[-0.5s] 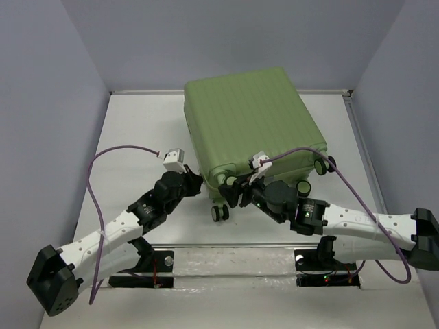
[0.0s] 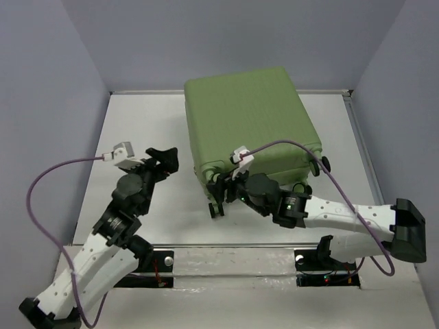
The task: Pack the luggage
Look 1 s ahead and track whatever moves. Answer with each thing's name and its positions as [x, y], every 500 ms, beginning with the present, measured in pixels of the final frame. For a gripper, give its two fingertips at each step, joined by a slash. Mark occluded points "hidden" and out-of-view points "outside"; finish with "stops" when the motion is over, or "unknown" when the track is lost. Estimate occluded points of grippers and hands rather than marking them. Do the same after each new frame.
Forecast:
green hard-shell suitcase: [252, 133] [235, 140] [235, 140]
robot's left gripper: [156, 156]/[175, 148] [139, 160]/[158, 153] [133, 164]/[152, 160]
robot's right gripper: [205, 185]/[218, 177] [187, 195]/[206, 179] [262, 189]/[273, 169]

